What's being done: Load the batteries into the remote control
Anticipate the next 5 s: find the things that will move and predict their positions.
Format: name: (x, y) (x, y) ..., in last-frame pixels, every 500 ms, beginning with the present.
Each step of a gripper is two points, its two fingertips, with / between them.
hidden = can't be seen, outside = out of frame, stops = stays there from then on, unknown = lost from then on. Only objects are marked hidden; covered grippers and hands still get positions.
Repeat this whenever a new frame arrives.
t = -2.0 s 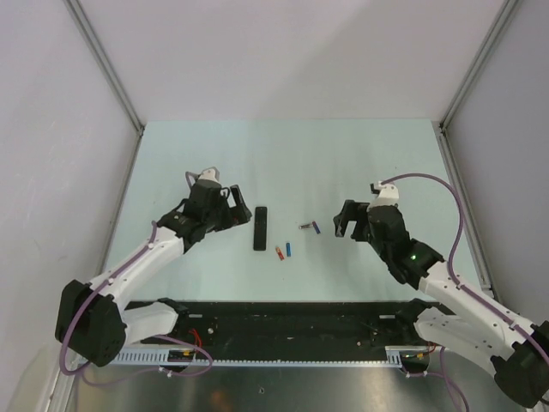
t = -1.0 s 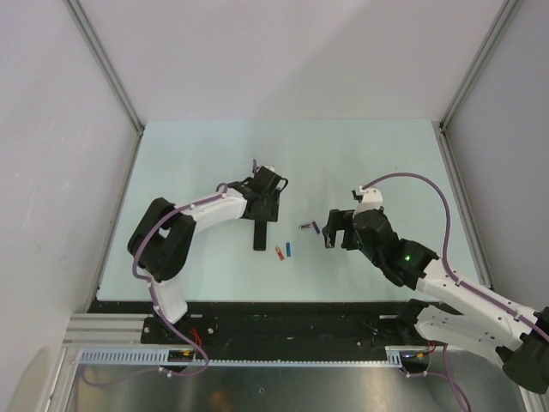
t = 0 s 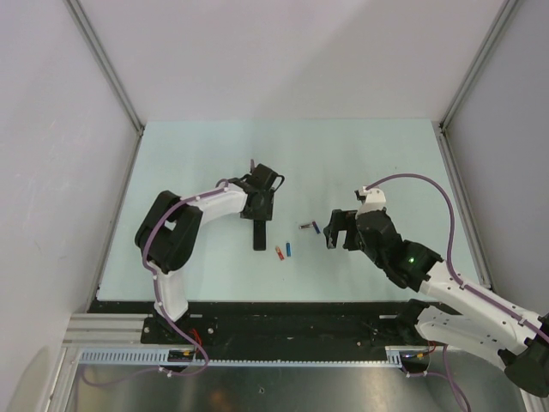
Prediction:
black remote control: (260, 228) (258, 226) (272, 200) (281, 187) (284, 188) (286, 191) (286, 193) (296, 196) (311, 204) (303, 207) (301, 208)
robot's left gripper: (252, 217)/(266, 219) (255, 216)/(265, 216) (270, 182)/(277, 183) (279, 167)/(282, 169) (282, 169)/(284, 171) (285, 172)/(286, 174) (285, 174)/(287, 176) (271, 164)/(277, 169) (284, 192)/(303, 196) (291, 201)/(311, 202) (305, 199)/(314, 200)
robot's right gripper: (325, 230)/(354, 227) (326, 229)/(355, 226) (310, 222)/(331, 218) (298, 218)/(306, 208) (290, 217)/(296, 206) (284, 218)/(288, 210) (282, 218)/(284, 214) (292, 222)/(297, 217) (310, 224)/(322, 220) (303, 230)/(315, 225) (301, 232)/(313, 227)

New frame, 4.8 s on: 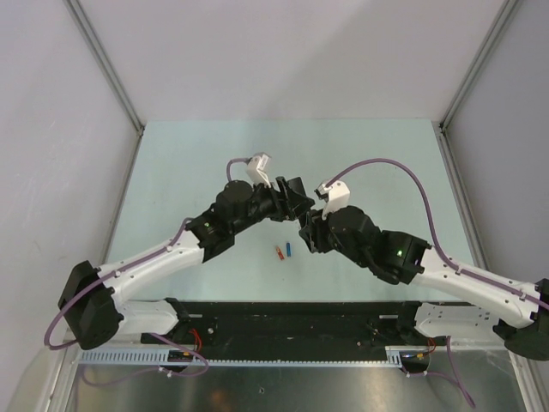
black remote control: (301, 208) (301, 208) (284, 197) (269, 200) (267, 203) (269, 204) (269, 204) (269, 204) (270, 204) (278, 211) (284, 215)
black battery cover: hidden hidden (286, 212) (280, 217) (280, 220) (282, 220) (282, 220) (282, 220) (283, 221) (286, 228) (289, 233)
robot's left gripper: (298, 200)/(313, 201) (313, 199)/(314, 199) (294, 186)/(296, 186) (271, 191)/(273, 190) (273, 188)/(275, 188) (276, 190)/(278, 190) (276, 190)/(278, 190) (276, 189)/(277, 189) (278, 191)/(280, 191) (288, 199)/(289, 198) (295, 205)/(296, 204)
robot's right gripper: (302, 231)/(313, 226) (300, 232)/(312, 227) (295, 231)/(324, 220) (307, 210)/(324, 215) (285, 215)/(295, 220) (279, 215)/(287, 220) (277, 215)/(283, 219) (277, 215)/(283, 218) (278, 212)/(290, 217) (288, 228)/(315, 219) (287, 241)/(313, 232)

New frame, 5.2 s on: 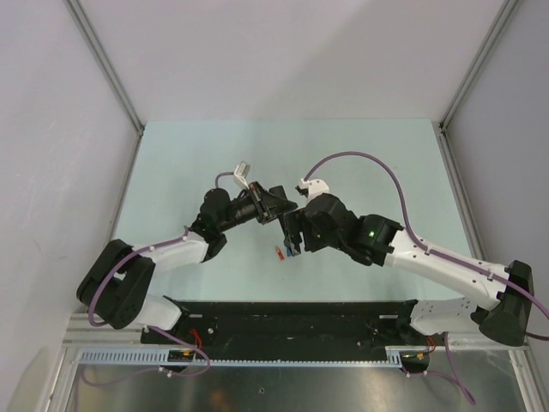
black remote control: (285, 215) (285, 215) (285, 215) (285, 214) (283, 215) (275, 220) (267, 224) (262, 232) (261, 237) (258, 242) (253, 248)
black battery cover: (290, 233) (290, 233) (290, 233) (291, 233) (299, 232) (321, 228) (343, 224) (351, 222) stops
robot's left gripper: (296, 205)/(296, 204) (296, 206)/(297, 205) (296, 206)/(297, 205) (296, 205)/(297, 204) (297, 204)/(297, 203) (286, 196)/(287, 195) (278, 210)/(279, 209) (270, 226)/(271, 225) (272, 227)/(272, 227) (271, 231)/(271, 231) (264, 236)/(264, 236)
robot's right gripper: (286, 242)/(310, 233) (286, 242)/(302, 235) (288, 241)/(300, 236) (288, 241)/(300, 236) (289, 241)/(301, 236) (296, 242)/(308, 237) (341, 227)/(352, 226) (347, 225)/(357, 225) (343, 224)/(362, 224) (312, 229)/(334, 225) (292, 242)/(306, 240)

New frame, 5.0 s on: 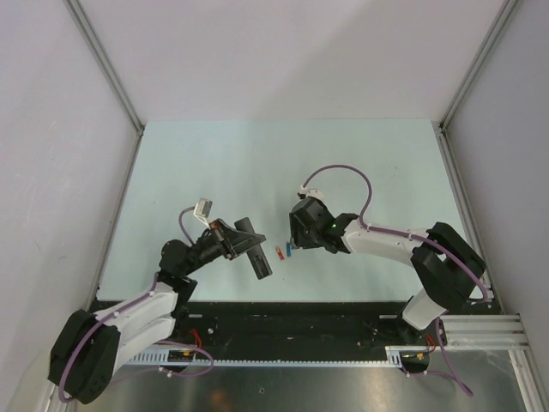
black remote control: (253, 248) (253, 249) (252, 249) (252, 250) (252, 251) (252, 252) (252, 252) (252, 252) (254, 250) (273, 231) (287, 221)
blue battery: (288, 250) (288, 250) (288, 250) (288, 250) (288, 250) (289, 251) (288, 251) (290, 251) (296, 238) (301, 224) (295, 234)
robot's left gripper: (264, 236)/(264, 236) (264, 237)/(264, 237) (263, 237)/(263, 237) (263, 238)/(264, 238) (263, 239)/(263, 239) (263, 240)/(263, 240) (263, 240)/(263, 240) (263, 240)/(263, 240) (264, 241)/(264, 241) (283, 220)/(283, 220) (301, 210)/(302, 209)
robot's right gripper: (292, 242)/(307, 240) (290, 242)/(304, 240) (282, 236)/(292, 234) (286, 243)/(294, 241) (287, 243)/(292, 241) (288, 243)/(291, 242) (283, 246)/(293, 243) (287, 246)/(291, 245) (292, 243)/(292, 243) (301, 213)/(301, 213) (292, 224)/(292, 224)

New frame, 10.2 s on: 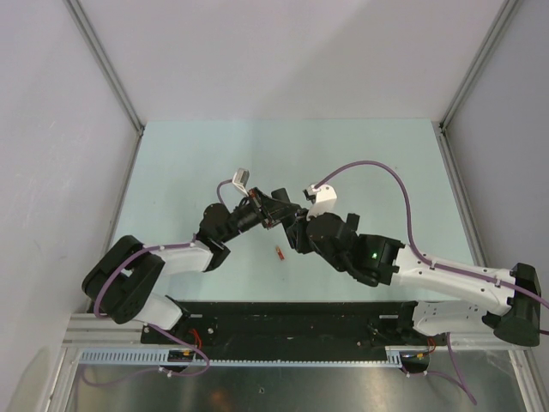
robot's left gripper: (299, 206)/(299, 205) (299, 203)/(299, 203) (298, 202)/(299, 202) (298, 201)/(298, 201) (296, 197)/(296, 196) stops
robot's right gripper: (289, 230)/(292, 229) (285, 231)/(294, 229) (283, 230)/(297, 226) (296, 221)/(312, 218) (299, 214)/(320, 219) (287, 226)/(305, 236) (286, 219)/(301, 232) (288, 218)/(302, 232) (287, 214)/(300, 229) (287, 215)/(298, 227) (286, 218)/(295, 228)

